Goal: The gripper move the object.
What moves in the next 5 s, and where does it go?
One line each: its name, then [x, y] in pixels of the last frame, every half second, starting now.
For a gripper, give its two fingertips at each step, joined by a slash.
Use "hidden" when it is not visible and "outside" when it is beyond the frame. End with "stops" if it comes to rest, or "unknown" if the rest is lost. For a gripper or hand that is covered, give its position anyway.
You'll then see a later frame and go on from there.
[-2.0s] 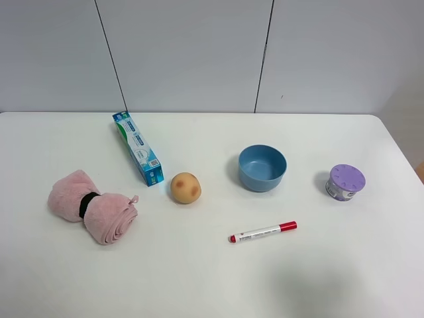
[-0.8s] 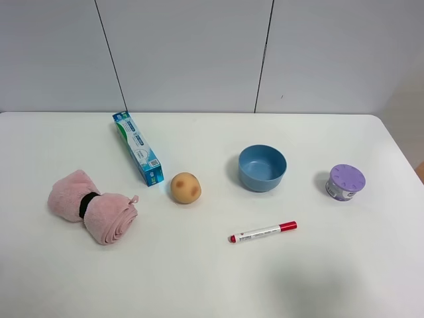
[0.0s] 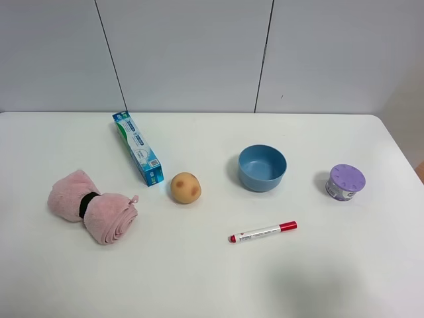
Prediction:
tan spotted potato: [185, 188] [185, 188] [185, 188] [185, 188] [185, 188] [185, 188] [186, 188] [186, 188] [195, 167] [212, 122] [239, 77]
black robot gripper: outside [91, 89]/[96, 79] [156, 142]/[163, 124] [191, 180]/[196, 159] [188, 194]/[191, 174] [184, 200]/[188, 181] [182, 206]/[186, 187] [184, 203]/[188, 184] [195, 182]/[199, 162] [216, 141]/[219, 121] [255, 93]/[251, 77]

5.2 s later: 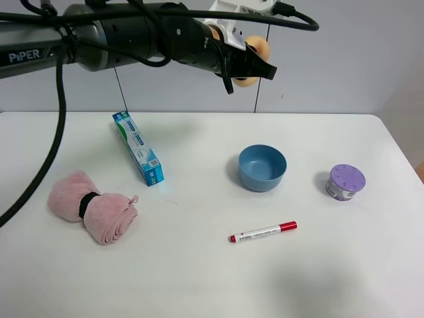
tan spotted potato: [250, 62] [278, 78] [305, 93] [299, 111] [294, 128] [293, 136] [291, 146] stops
black robot gripper: [274, 75]/[266, 61] [300, 94]/[291, 79] [327, 113]/[316, 97] [319, 130]/[310, 114] [312, 148]/[303, 131] [312, 148]/[306, 131] [312, 148]/[310, 131] [315, 120]/[329, 97] [250, 73]/[262, 47] [141, 45]/[149, 27] [33, 17]/[36, 8]

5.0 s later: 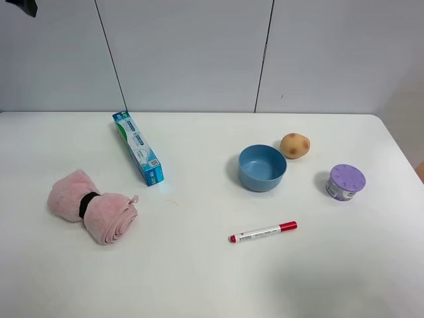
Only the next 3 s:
black robot gripper: [33, 17]/[36, 8] [23, 74]/[27, 66] outside outside outside outside outside

